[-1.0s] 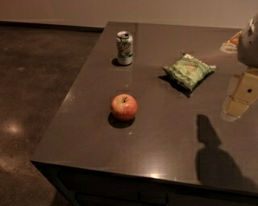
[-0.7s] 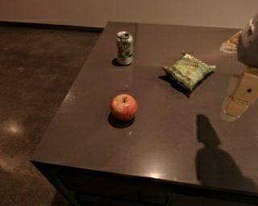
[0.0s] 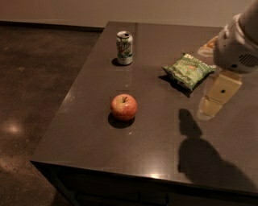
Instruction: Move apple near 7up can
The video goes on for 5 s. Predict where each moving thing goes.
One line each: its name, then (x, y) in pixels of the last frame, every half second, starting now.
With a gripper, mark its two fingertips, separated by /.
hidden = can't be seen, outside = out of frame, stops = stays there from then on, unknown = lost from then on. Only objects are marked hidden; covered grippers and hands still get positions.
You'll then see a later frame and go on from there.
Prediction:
red apple: (124, 107) (124, 107) (124, 107) (124, 107) (124, 107) (124, 105) (127, 98) (130, 83) (131, 71) (128, 67) (127, 66)
robot gripper: (204, 117)/(200, 53) (176, 124)/(173, 64) (152, 131)/(150, 73) (137, 135)/(136, 82) (126, 133)/(127, 89) (125, 122)/(126, 93) (127, 113)/(129, 86) (129, 97)/(132, 73) (127, 83)/(133, 62) (123, 78)/(130, 59) (122, 77)/(129, 58)

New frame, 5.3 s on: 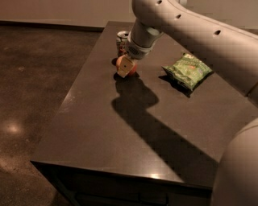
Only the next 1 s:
robot gripper: (121, 76)/(128, 58) (121, 77)/(129, 56) (120, 79)/(129, 51)

